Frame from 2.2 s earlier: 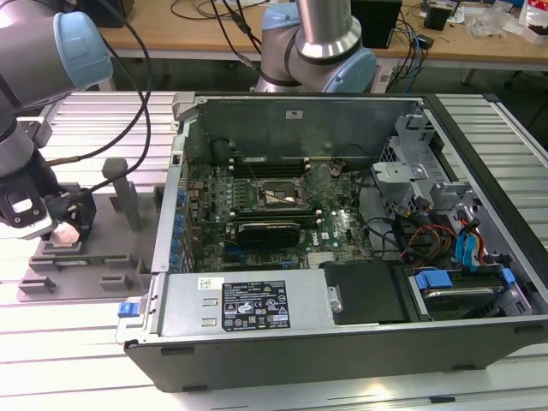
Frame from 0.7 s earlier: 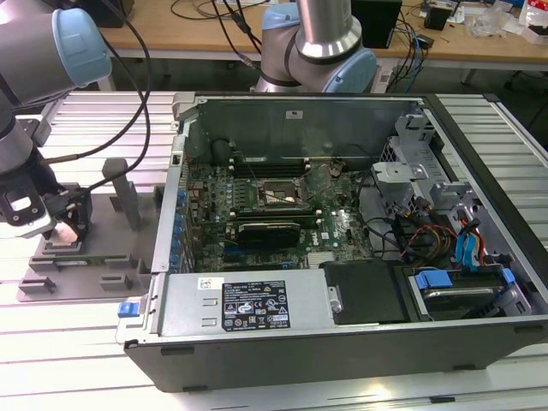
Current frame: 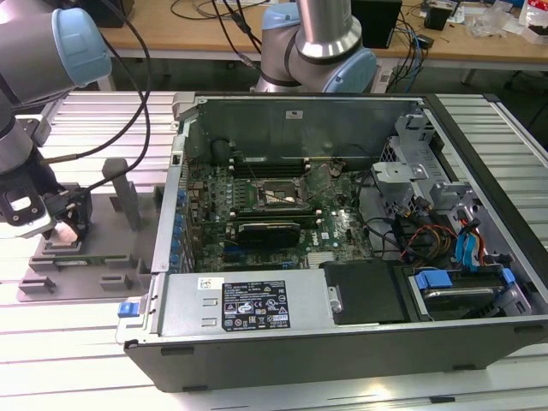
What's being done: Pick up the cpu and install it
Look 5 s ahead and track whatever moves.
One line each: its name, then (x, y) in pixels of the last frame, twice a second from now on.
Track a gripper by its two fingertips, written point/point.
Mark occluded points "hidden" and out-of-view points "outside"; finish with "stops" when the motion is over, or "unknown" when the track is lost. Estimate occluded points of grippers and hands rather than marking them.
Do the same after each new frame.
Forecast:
square silver CPU chip: (65, 234) (66, 234) (66, 235) (66, 235) (66, 235) (67, 235) (65, 233) (63, 229) (59, 224) (56, 219) (52, 214)
gripper: (88, 236)/(60, 238) (90, 236)/(58, 237) (90, 236)/(58, 238) (91, 236)/(59, 238) (91, 236)/(59, 238) (89, 237)/(62, 238) (89, 236)/(62, 238) (86, 231)/(58, 233) (81, 224)/(52, 226) (79, 219)/(49, 221) (77, 216)/(47, 217)

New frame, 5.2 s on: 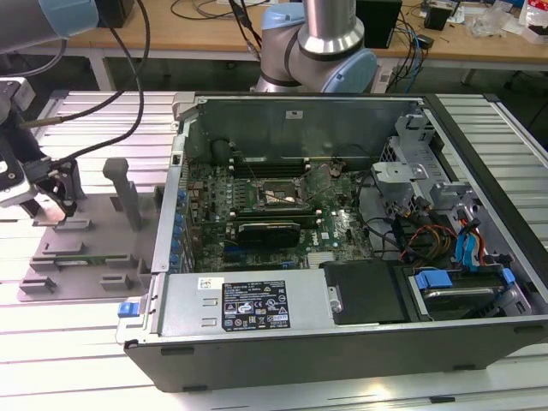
square silver CPU chip: (51, 213) (49, 210) (47, 207) (43, 202) (39, 196) (34, 190) (30, 185) (27, 181) (22, 175) (19, 169) (15, 163)
gripper: (76, 215)/(46, 216) (74, 212)/(44, 213) (73, 210)/(43, 212) (71, 207)/(40, 208) (67, 200)/(35, 201) (63, 193)/(30, 194) (60, 189)/(28, 191) (58, 185)/(25, 187) (55, 180)/(21, 181) (52, 175)/(18, 177) (49, 170)/(14, 171)

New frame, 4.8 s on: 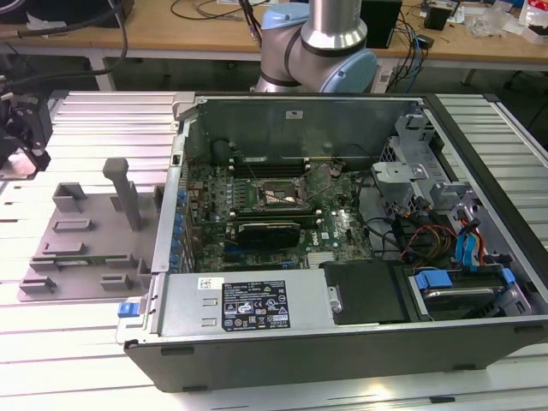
square silver CPU chip: (16, 166) (12, 159) (8, 153) (4, 146) (3, 138) (2, 130) (1, 122) (1, 121) (2, 121) stops
gripper: (50, 172)/(15, 174) (47, 167)/(12, 168) (43, 161)/(8, 162) (39, 153)/(2, 154) (32, 141)/outside (27, 132)/outside (26, 130)/outside (28, 130)/outside (35, 130)/outside (37, 130)/outside (42, 130)/(3, 131)

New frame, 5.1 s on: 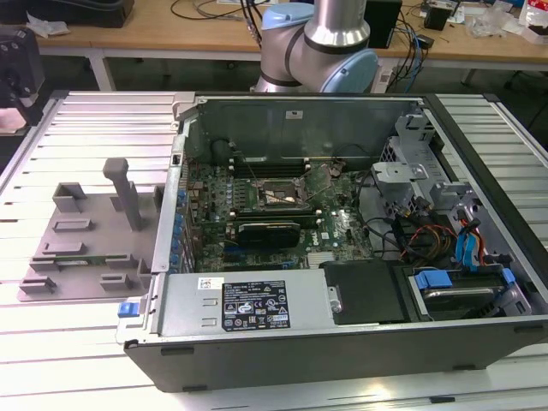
square silver CPU chip: (7, 121) (12, 121) (18, 121) (24, 121) (31, 121) (39, 121) (47, 121) (56, 121) (65, 121) (74, 121) (85, 121)
gripper: (42, 130)/(4, 131) (47, 130)/(8, 131) (53, 130)/(15, 131) (60, 129)/(22, 131) (67, 129)/(29, 131) (73, 129)/(35, 131) (81, 129)/(43, 131) (88, 129)/(50, 131) (101, 129)/(64, 130) (107, 129)/(70, 130) (117, 128)/(80, 130)

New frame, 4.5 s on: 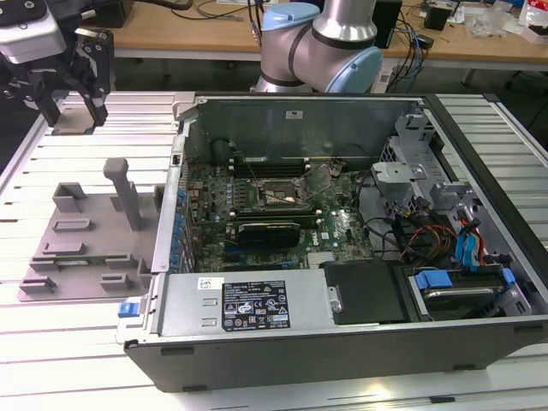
square silver CPU chip: (74, 121) (85, 121) (96, 121) (107, 121) (117, 121) (126, 121) (138, 121) (149, 120) (160, 120) (169, 120) (176, 119)
gripper: (107, 129)/(70, 130) (117, 128)/(80, 130) (127, 128)/(90, 130) (136, 128)/(99, 130) (145, 128)/(108, 130) (155, 128)/(118, 129) (166, 128)/(129, 129) (176, 128)/(139, 129) (185, 127)/(149, 129) (194, 127)/(157, 129) (202, 127)/(165, 129)

